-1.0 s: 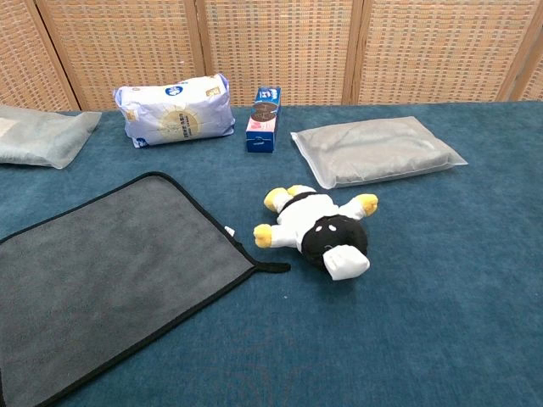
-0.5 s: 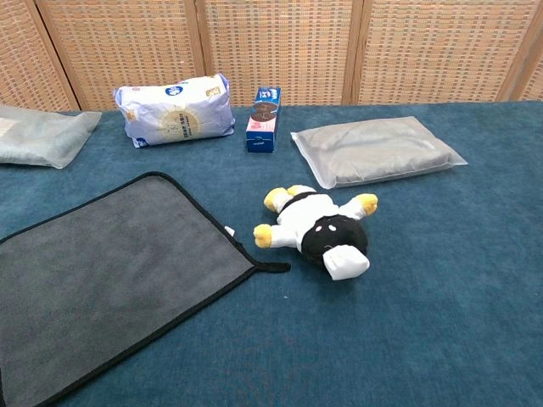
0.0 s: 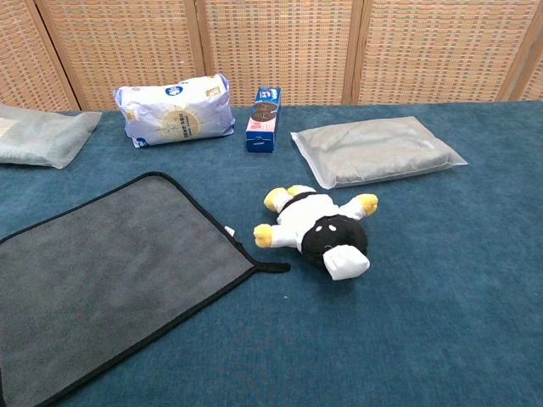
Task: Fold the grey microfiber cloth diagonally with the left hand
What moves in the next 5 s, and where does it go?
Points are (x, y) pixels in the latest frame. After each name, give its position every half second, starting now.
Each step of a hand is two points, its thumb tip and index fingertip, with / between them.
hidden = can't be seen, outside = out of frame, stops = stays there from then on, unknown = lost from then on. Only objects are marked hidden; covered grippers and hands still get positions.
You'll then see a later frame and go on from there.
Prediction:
grey and green microfiber cloth: (97, 280) (97, 280) (97, 280) (97, 280) (97, 280) (97, 280) (97, 279) (98, 276) (102, 269) (110, 256) (117, 240)
left robot hand: outside outside outside (0, 385)/(41, 323) (0, 400)/(59, 336) (1, 405)/(66, 344) (7, 400)/(51, 357) (17, 378)/(34, 360) (28, 336)/(35, 329) (49, 265)/(56, 254) (76, 206)/(82, 191)

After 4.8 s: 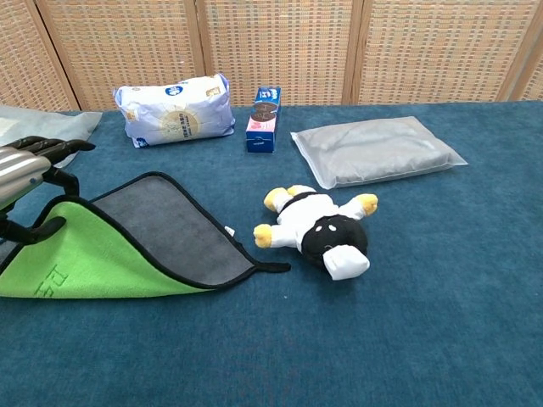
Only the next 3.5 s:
grey and green microfiber cloth: (115, 246) (120, 232) (128, 230) (132, 226) stops
left robot hand: (64, 220)/(70, 205) (95, 184)/(100, 170) (120, 181)/(126, 169) (124, 180)/(129, 167) (129, 180)/(142, 149) (130, 178)/(150, 130) (99, 172)/(119, 107) (8, 199)/(34, 89)

